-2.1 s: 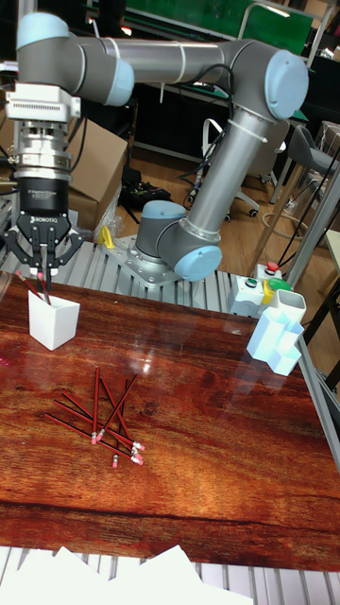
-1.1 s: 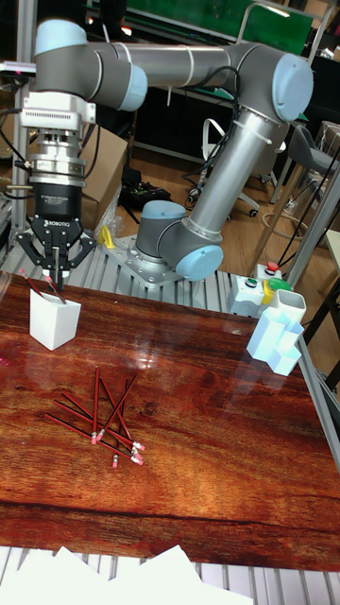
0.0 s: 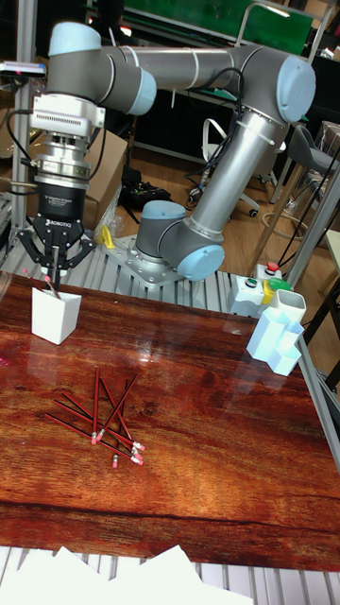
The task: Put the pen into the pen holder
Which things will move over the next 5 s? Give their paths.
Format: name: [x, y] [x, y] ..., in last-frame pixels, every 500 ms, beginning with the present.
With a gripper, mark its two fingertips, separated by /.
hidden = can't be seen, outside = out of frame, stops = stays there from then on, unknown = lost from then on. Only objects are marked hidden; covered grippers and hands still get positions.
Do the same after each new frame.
red pencil with pink eraser: [54, 290] [49, 295] stops
black two-finger gripper: [50, 290]/[57, 291] [52, 289]/[63, 290] [50, 286]/[62, 287] [47, 282]/[59, 283] [36, 269]/[50, 270] [31, 261]/[44, 262] [32, 258]/[41, 259] [32, 255]/[39, 256] [34, 257]/[44, 259] [37, 261]/[50, 263] [37, 261]/[50, 264]

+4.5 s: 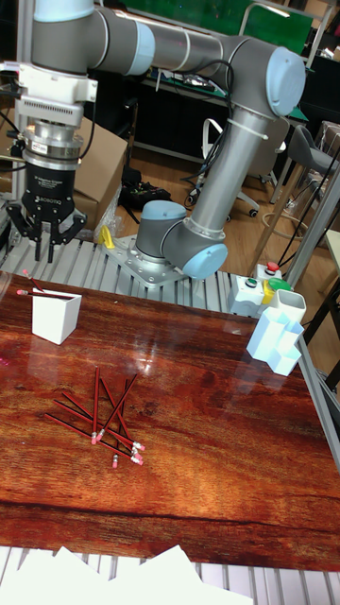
red pencil with pink eraser: [46, 295] [46, 295] [46, 295] [46, 295] [46, 295] [46, 295] [46, 295] [46, 295] [46, 295] [46, 293] [47, 288]
black two-finger gripper: [37, 261]/[50, 263] [37, 261]/[50, 264] [37, 262]/[49, 264] [36, 269]/[51, 272] [35, 277]/[53, 279] [35, 283]/[54, 285] [30, 285]/[51, 288] [25, 287]/[47, 292] [22, 290]/[44, 296] [22, 292]/[42, 298] [27, 290]/[41, 295]

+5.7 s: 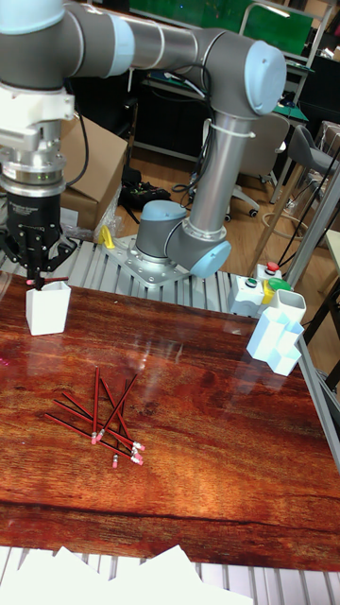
red pencil with pink eraser: [48, 281] [38, 283] [28, 284] [32, 286] [39, 281] [43, 276] [45, 276] [46, 279] [46, 282] [50, 278] [54, 274]
black two-finger gripper: [33, 287]/[39, 290] [25, 286]/[32, 288] [16, 285]/[25, 287] [21, 286]/[30, 287] [29, 281]/[38, 282] [34, 274]/[43, 276] [37, 273]/[47, 275] [39, 275]/[49, 277] [41, 277]/[51, 279] [47, 274]/[57, 275] [53, 270]/[62, 272]

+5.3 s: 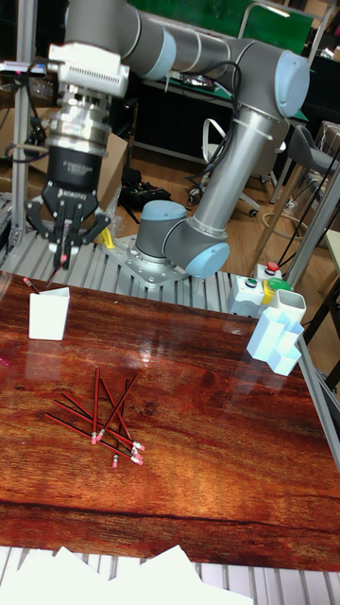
red pencil with pink eraser: [56, 272] [60, 269] [64, 265] [63, 266] [61, 269] [61, 270] [59, 271] [58, 283] [59, 294] stops
black two-finger gripper: [56, 268]/[66, 270] [61, 262]/[70, 263] [66, 254]/[76, 255] [64, 255]/[74, 256] [61, 258]/[71, 259] [61, 259]/[70, 260] [58, 260]/[68, 261] [57, 262]/[69, 262] [54, 266]/[69, 267] [47, 274]/[66, 275] [40, 283]/[64, 284]

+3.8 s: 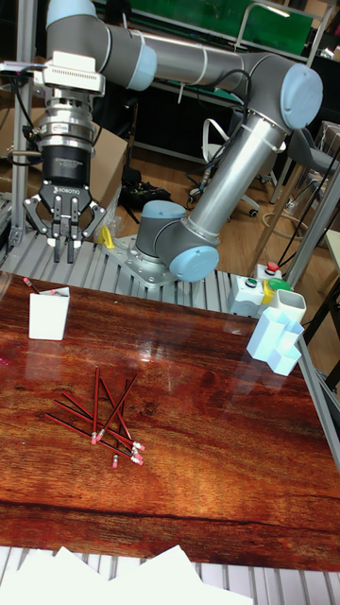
white pen holder: [49, 314] [49, 314] [49, 314] [49, 314] [49, 314] [49, 314] [48, 314] [43, 311] [42, 308] stops
red pencil with pink eraser: [59, 294] [59, 294] [59, 294] [59, 294] [59, 294] [59, 294] [58, 294] [54, 292] [52, 285] [52, 278] [53, 269]
black two-finger gripper: [57, 262]/[70, 263] [50, 271]/[67, 272] [43, 280]/[65, 280] [38, 287]/[63, 287] [42, 288]/[65, 289] [43, 290]/[66, 290] [42, 294]/[63, 293] [46, 297]/[58, 297] [47, 290]/[57, 290] [48, 281]/[57, 281] [50, 267]/[59, 268]

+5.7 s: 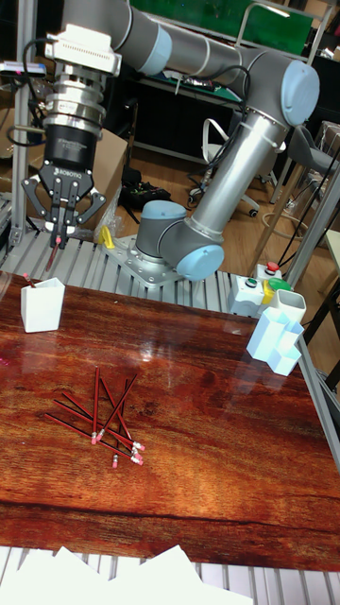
red pencil with pink eraser: [53, 255] [53, 259] [53, 264] [53, 267] [53, 269] [54, 271] [50, 274] [42, 279] [34, 283] stops
black two-finger gripper: [53, 247]/[62, 249] [52, 250]/[62, 251] [52, 253]/[62, 254] [52, 255]/[62, 256] [52, 257]/[62, 258] [53, 258]/[62, 259] [53, 259]/[63, 261] [53, 260]/[65, 261] [53, 261]/[67, 262] [41, 266]/[53, 267] [21, 274]/[30, 275]

